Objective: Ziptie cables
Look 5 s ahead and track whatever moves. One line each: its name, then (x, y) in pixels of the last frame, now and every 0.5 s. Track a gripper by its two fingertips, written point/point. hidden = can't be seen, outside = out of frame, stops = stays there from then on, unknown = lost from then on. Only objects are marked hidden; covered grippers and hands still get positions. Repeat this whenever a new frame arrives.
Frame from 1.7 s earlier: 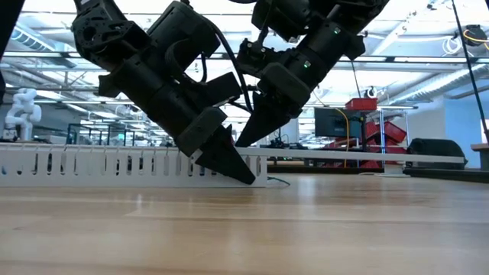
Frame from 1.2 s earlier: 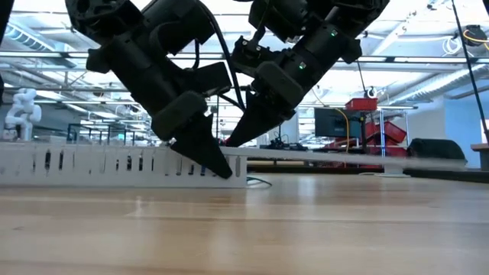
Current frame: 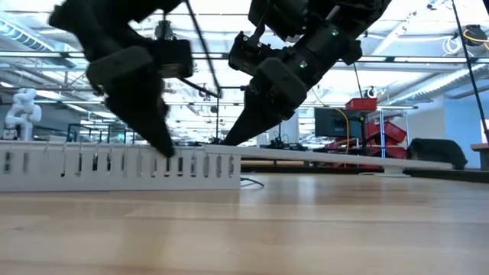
long white duct cover: (329, 157) (329, 158) (316, 155) (307, 154) stops
robot's left gripper: (177, 157)/(173, 155) (187, 175)/(189, 186) (190, 190)/(193, 202) (188, 185)/(190, 196) (141, 156)/(136, 163) (151, 175)/(150, 185) (161, 179)/(164, 190) (168, 160)/(169, 168) (173, 178)/(181, 185) (176, 174)/(184, 180) (176, 175)/(184, 183)
robot's right gripper: (233, 168)/(233, 168) (232, 168)/(232, 168) (214, 172)/(214, 172) (206, 178)/(206, 178) (204, 176)/(204, 176) (201, 174)/(201, 174) (201, 174)/(201, 174) (203, 176)/(203, 176) (203, 176)/(203, 176) (194, 175)/(194, 175) (185, 142)/(185, 142)

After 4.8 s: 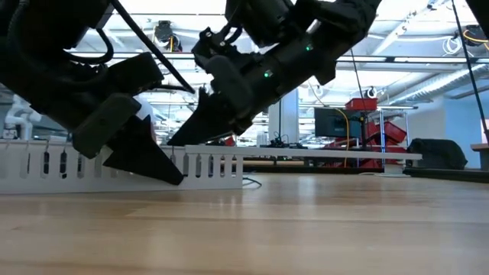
white slotted cable duct: (110, 167) (114, 167) (125, 168) (136, 168) (146, 168) (157, 168) (153, 168) (149, 168) stops
long white duct cover: (303, 153) (316, 155) (323, 154) (330, 153) (346, 152) (362, 150) (360, 151) stops
thin green wires: (127, 173) (131, 173) (142, 173) (153, 173) (163, 173) (173, 173) (170, 173) (166, 173) stops
robot's left gripper: (175, 175)/(183, 183) (180, 177)/(186, 186) (203, 197)/(211, 204) (209, 193)/(216, 200) (226, 178)/(235, 184) (250, 170)/(249, 181) (230, 141)/(227, 143) (196, 172)/(187, 183) (210, 172)/(210, 181) (209, 193)/(209, 206) (210, 196)/(209, 206)
robot's right gripper: (176, 175)/(176, 175) (224, 132)/(224, 132) (235, 159)/(235, 159) (219, 163)/(219, 163) (220, 153)/(220, 153) (288, 95)/(287, 98) (305, 115)/(302, 116) (297, 140)/(296, 141) (256, 127)/(258, 130) (236, 109)/(238, 111) (238, 144)/(238, 144)

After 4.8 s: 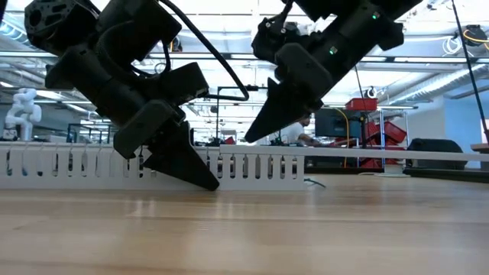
white slotted cable duct: (147, 167) (150, 167) (153, 167) (155, 167) (146, 167) (143, 167) (132, 167) (125, 167) (125, 167) (126, 167) (142, 158)
long white duct cover: (359, 153) (354, 152) (350, 151) (353, 151) (344, 151) (343, 152) (317, 153) (301, 153) (295, 153) (290, 153) (309, 137)
thin green wires: (164, 173) (166, 173) (170, 173) (172, 173) (163, 173) (160, 173) (149, 173) (142, 173) (142, 173) (143, 172) (157, 163)
robot's left gripper: (209, 196)/(208, 207) (212, 195)/(212, 205) (216, 194)/(215, 202) (223, 179)/(223, 187) (189, 164)/(183, 173) (172, 171)/(168, 185) (174, 171)/(172, 181) (164, 179)/(162, 188) (163, 168)/(163, 178) (172, 169)/(173, 177) (184, 166)/(186, 171)
robot's right gripper: (247, 139)/(247, 139) (220, 155)/(220, 155) (215, 104)/(215, 104) (242, 104)/(242, 104) (242, 127)/(242, 127) (232, 133)/(232, 133) (211, 150)/(211, 150) (199, 163)/(199, 163) (201, 167)/(201, 167) (182, 158)/(182, 158) (175, 126)/(175, 126)

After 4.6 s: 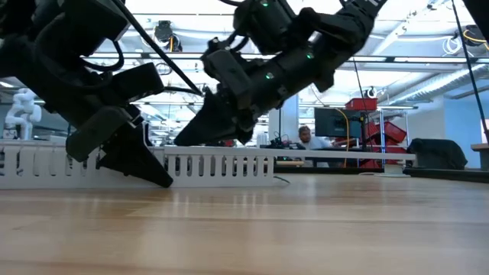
white slotted cable duct: (128, 167) (146, 156) (164, 166) (162, 167) (159, 167) (155, 166) stops
long white duct cover: (290, 153) (314, 134) (355, 148) (355, 150) (351, 151) (345, 151) (347, 151) (345, 151) (348, 151) (347, 151) (333, 151)
thin green wires: (144, 172) (160, 160) (178, 171) (178, 172) (175, 172) (170, 171) stops
robot's left gripper: (173, 169)/(174, 177) (190, 162)/(191, 167) (219, 160)/(218, 162) (193, 171)/(183, 179) (193, 165)/(181, 173) (188, 170)/(178, 177) stops
robot's right gripper: (178, 160)/(178, 160) (188, 100)/(188, 100) (255, 101)/(255, 101) (232, 99)/(232, 99) (208, 143)/(208, 143) (204, 140)/(204, 140) (214, 135)/(214, 135) (200, 160)/(200, 160) (193, 100)/(193, 100) (242, 143)/(242, 143) (201, 167)/(201, 167)

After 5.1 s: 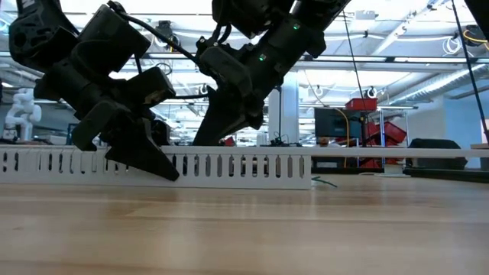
white slotted cable duct: (153, 167) (153, 167) (154, 167) (156, 166) (157, 166) (157, 166) (156, 165) (159, 166) (163, 167) (171, 167) (172, 167)
long white duct cover: (330, 151) (329, 151) (329, 151) (330, 151) (331, 151) (330, 151) (325, 151) (316, 150) (319, 150) (324, 150) (325, 150)
thin green wires: (169, 172) (169, 172) (170, 172) (172, 172) (173, 171) (173, 171) (172, 170) (175, 171) (179, 172) (187, 173) (188, 173)
robot's left gripper: (188, 171)/(178, 174) (191, 160)/(177, 165) (162, 154)/(144, 158) (166, 159)/(148, 163) (170, 167)/(159, 170) (171, 166)/(162, 168) (172, 166)/(162, 168) (174, 167)/(162, 169) (145, 174)/(127, 176) (142, 157)/(122, 159) (149, 152)/(131, 152)
robot's right gripper: (198, 165)/(198, 165) (200, 168)/(200, 168) (202, 169)/(202, 169) (203, 170)/(203, 170) (205, 171)/(205, 171) (204, 120)/(204, 120) (204, 152)/(204, 152) (189, 162)/(189, 162) (195, 167)/(195, 167) stops

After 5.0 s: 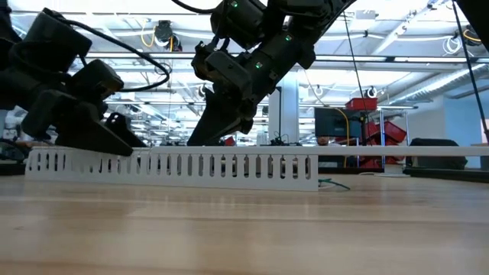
white slotted cable duct: (172, 167) (170, 167) (172, 167) (177, 168) (180, 168) (179, 168) (173, 167) (176, 167) (179, 167) (181, 167) (186, 167)
thin green wires: (188, 173) (186, 173) (188, 173) (193, 173) (196, 173) (195, 173) (189, 173) (192, 173) (195, 173) (197, 172) (202, 172)
robot's left gripper: (149, 152)/(131, 152) (156, 163)/(140, 166) (155, 170)/(143, 172) (161, 175)/(146, 177) (167, 173)/(152, 173) (162, 163)/(130, 151) (145, 177)/(118, 178) (155, 174)/(137, 181) (153, 178)/(139, 183) stops
robot's right gripper: (196, 168)/(196, 168) (196, 168)/(196, 168) (197, 166)/(197, 166) (194, 164)/(194, 164) (177, 171)/(177, 171) (179, 174)/(179, 174) (178, 174)/(178, 174) (181, 175)/(181, 175) (179, 173)/(179, 173) (165, 145)/(165, 145) (221, 109)/(221, 109)

